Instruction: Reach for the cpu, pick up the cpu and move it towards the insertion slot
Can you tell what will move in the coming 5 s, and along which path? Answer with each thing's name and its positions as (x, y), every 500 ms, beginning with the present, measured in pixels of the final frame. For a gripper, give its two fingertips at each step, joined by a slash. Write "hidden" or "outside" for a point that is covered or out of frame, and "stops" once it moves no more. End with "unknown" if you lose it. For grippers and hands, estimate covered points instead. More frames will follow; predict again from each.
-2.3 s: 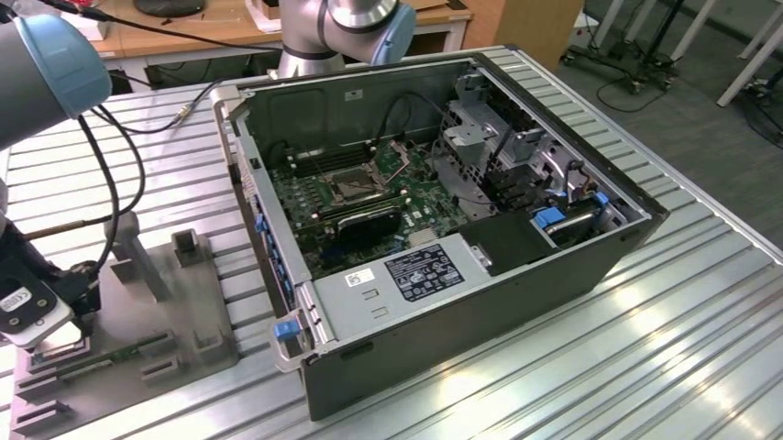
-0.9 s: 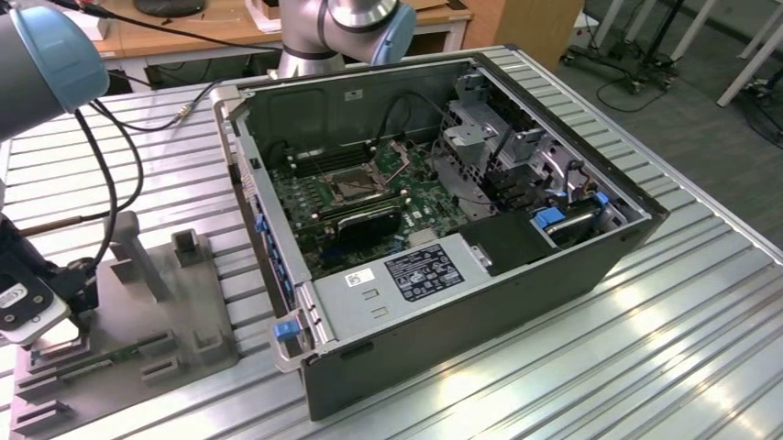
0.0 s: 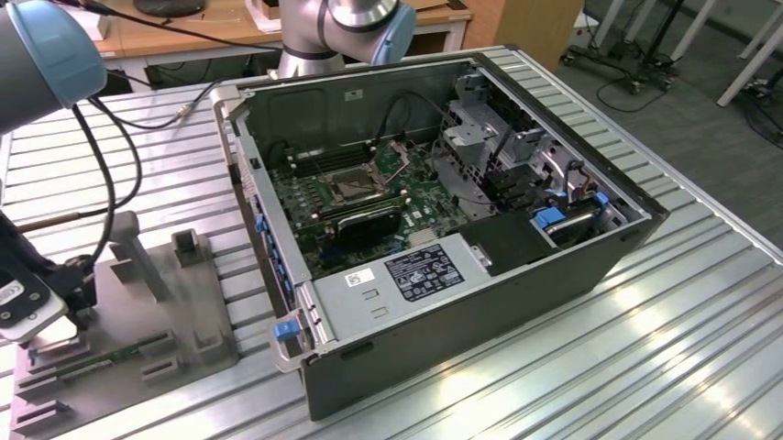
silver square CPU: (53, 331) (52, 330) (51, 329) (50, 327) (49, 325) (47, 324) (46, 323) (43, 321) (41, 319) stops
gripper: (84, 323)/(37, 338) (83, 322)/(35, 337) (83, 322)/(35, 337) (82, 321)/(34, 336) (80, 320)/(32, 335) (79, 318)/(30, 333) (78, 318)/(29, 333) (77, 316)/(28, 331) (74, 313)/(24, 328) stops

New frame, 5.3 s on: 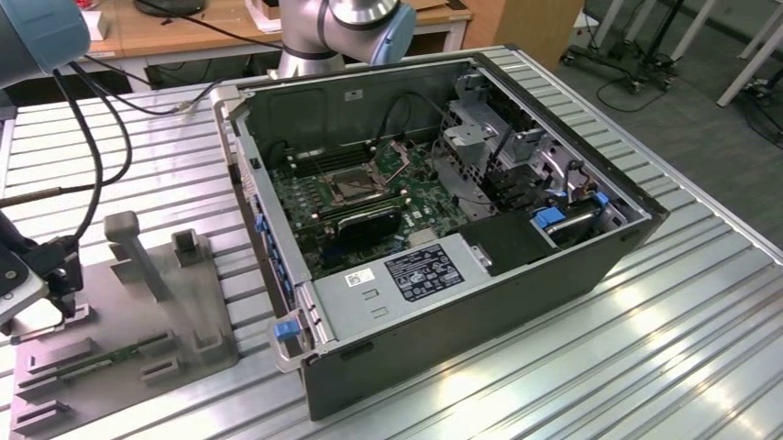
silver square CPU: (38, 317) (36, 315) (35, 313) (33, 311) (31, 310) (29, 309) (29, 308) (26, 305) (22, 301) (18, 298) (17, 296)
gripper: (70, 310)/(20, 325) (69, 309)/(18, 324) (68, 307)/(16, 322) (67, 307)/(16, 322) (66, 305)/(14, 320) (65, 304)/(13, 319) (64, 304)/(12, 319) (62, 301)/(9, 317) (59, 298)/(5, 313) (55, 295)/(1, 310) (53, 292)/outside

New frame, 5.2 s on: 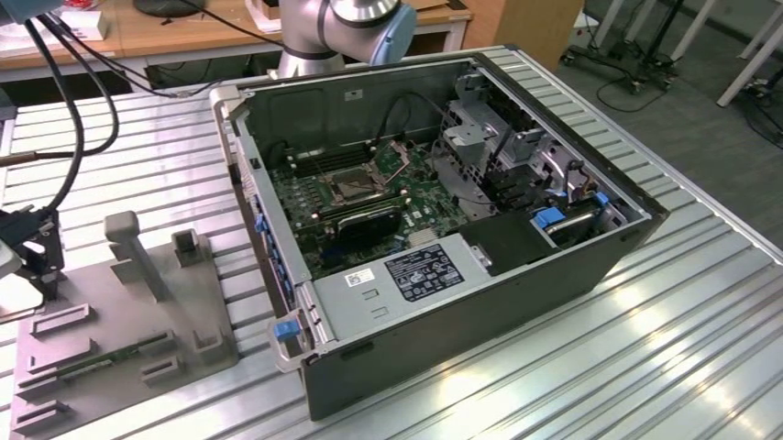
silver square CPU: (16, 295) (17, 295) (17, 295) (16, 294) (16, 292) (17, 291) (16, 289) (15, 288) (12, 283) (9, 278) (6, 275)
gripper: (53, 292)/outside (54, 292)/outside (55, 291)/(1, 307) (55, 291)/(0, 306) (53, 289)/outside (55, 288)/(0, 304) (56, 288)/(1, 303) (54, 285)/outside (51, 282)/outside (47, 279)/outside (44, 275)/outside

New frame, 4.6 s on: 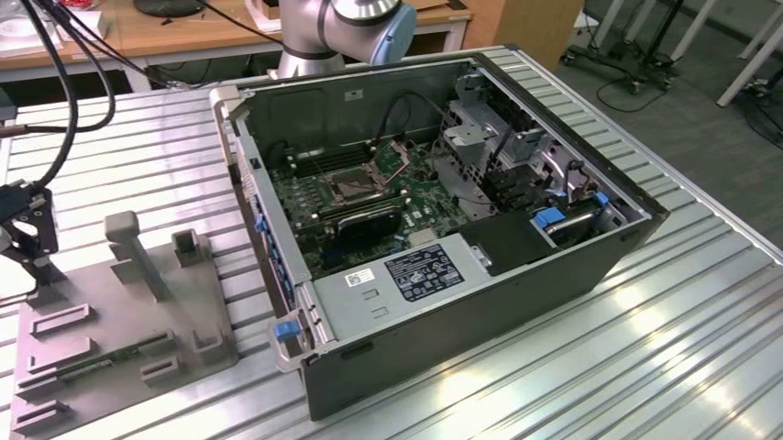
silver square CPU: (9, 277) (6, 274) (3, 271) (1, 269) (0, 266) stops
gripper: (46, 278)/outside (43, 274)/outside (40, 271)/outside (38, 269)/outside (36, 267)/outside (34, 265)/outside stops

